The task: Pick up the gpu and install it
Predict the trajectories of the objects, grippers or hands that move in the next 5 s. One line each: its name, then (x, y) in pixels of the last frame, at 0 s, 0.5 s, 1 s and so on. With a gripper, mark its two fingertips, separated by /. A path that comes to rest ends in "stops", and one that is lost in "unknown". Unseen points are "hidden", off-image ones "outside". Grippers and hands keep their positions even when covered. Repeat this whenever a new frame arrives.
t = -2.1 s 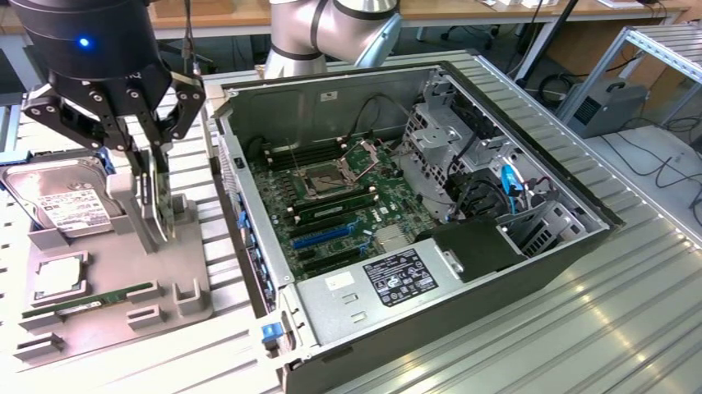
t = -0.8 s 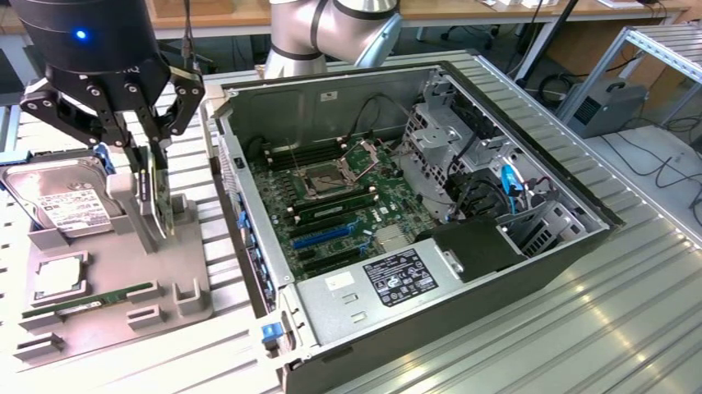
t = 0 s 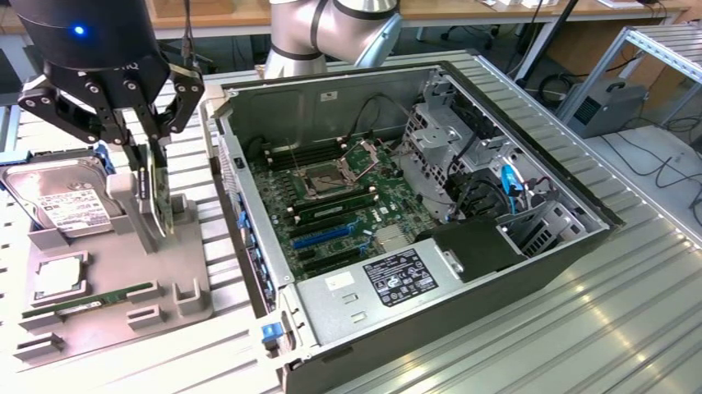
graphics card: (152, 184) (152, 182) (151, 181) (151, 180) (151, 179) (150, 177) (149, 176) (148, 174) stops
gripper: (160, 161)/(141, 163) (159, 159)/(140, 162) (159, 158)/(140, 160) (158, 156)/(139, 159) (158, 155)/(139, 158) (157, 153)/(138, 156) (157, 151)/(137, 154) (156, 149)/(137, 152) (155, 148)/(136, 150) stops

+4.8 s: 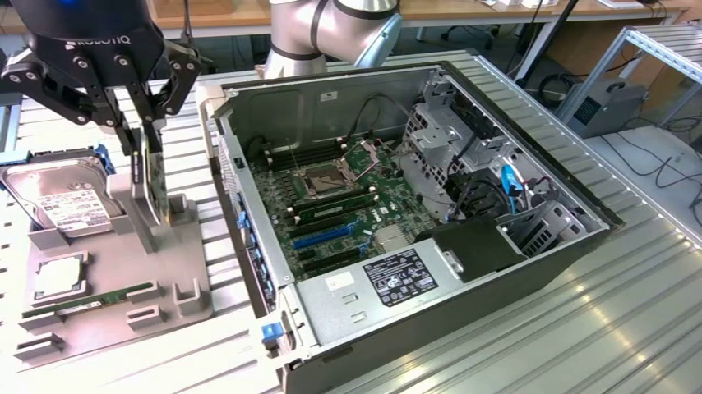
graphics card: (147, 170) (145, 168) (144, 166) (144, 164) (147, 163) (150, 162) (153, 161) (156, 160) (161, 159) (167, 157) (172, 156)
gripper: (154, 145)/(135, 148) (153, 143)/(134, 145) (153, 140)/(133, 143) (152, 138)/(132, 140) (152, 137)/(131, 139) (153, 137)/(133, 139) (158, 136)/(138, 138) (162, 135)/(143, 138) (168, 134)/(149, 137) (172, 134)/(153, 136) (178, 133)/(159, 135)

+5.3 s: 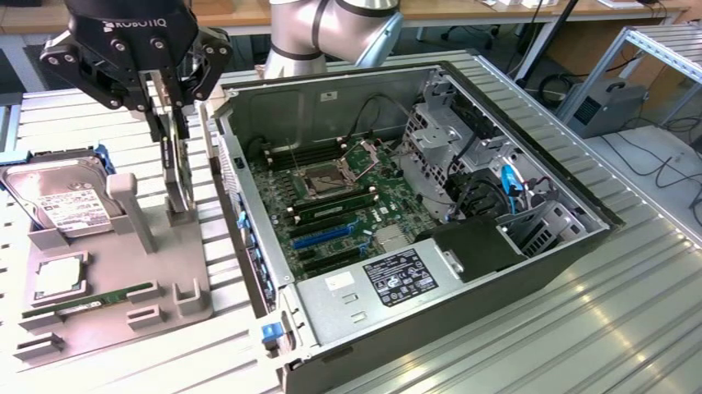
graphics card: (175, 155) (180, 154) (184, 153) (189, 152) (193, 151) (197, 150) (202, 150) (209, 148) (216, 147) (230, 144) (242, 141)
gripper: (182, 132)/(163, 135) (187, 131)/(169, 134) (192, 131)/(173, 133) (196, 130)/(177, 132) (199, 130)/(181, 132) (202, 129)/(184, 131) (207, 128)/(189, 131) (210, 128)/(192, 130) (217, 127)/(199, 129) (237, 124)/(220, 126) (248, 122)/(232, 124)

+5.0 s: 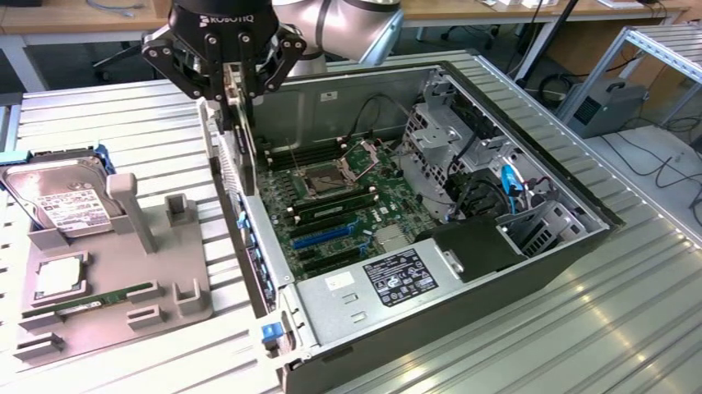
graphics card: (242, 141) (246, 141) (249, 140) (251, 140) (254, 139) (256, 139) (258, 138) (261, 138) (264, 138) stops
gripper: (248, 122)/(232, 124) (251, 122)/(234, 124) (252, 121)/(236, 123) (256, 121)/(239, 123) (257, 121)/(241, 123) (259, 120)/(243, 122) (262, 120)/(245, 122) (265, 119)/(248, 121) (267, 119)/(251, 121) stops

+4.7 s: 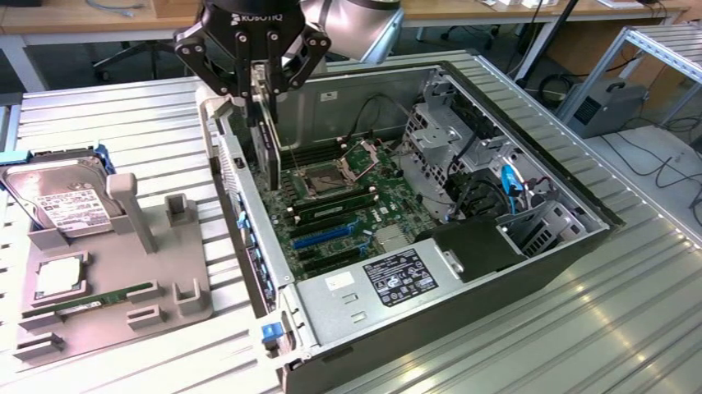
graphics card: (267, 137) (268, 137) (272, 137) (276, 136) (280, 136) (284, 136) (288, 136) (292, 136) (294, 137) stops
gripper: (270, 119)/(254, 121) (272, 118)/(256, 120) (275, 118)/(259, 120) (278, 117)/(262, 119) (282, 117)/(267, 119) (287, 116)/(271, 118) (291, 117)/(275, 118) (294, 117)/(278, 119) (296, 118)/(281, 120) stops

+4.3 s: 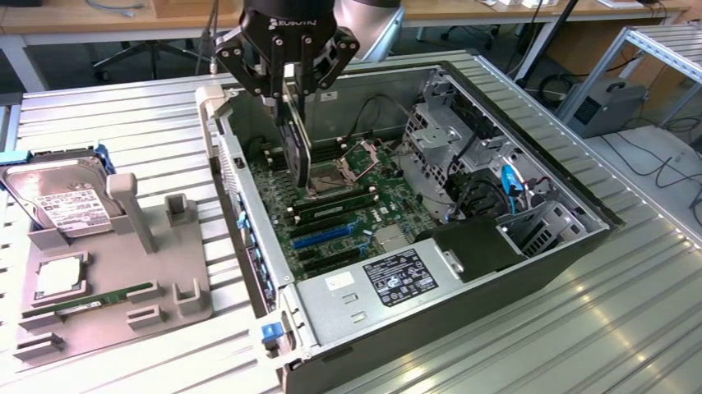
graphics card: (295, 138) (296, 140) (298, 141) (299, 143) (300, 144) (301, 145) (303, 145) stops
gripper: (297, 119)/(282, 121) (298, 122)/(283, 124) (299, 124)/(284, 126) (300, 125)/(286, 127) (302, 126)/(287, 128) (303, 126)/(288, 128) (305, 127)/(290, 129) stops

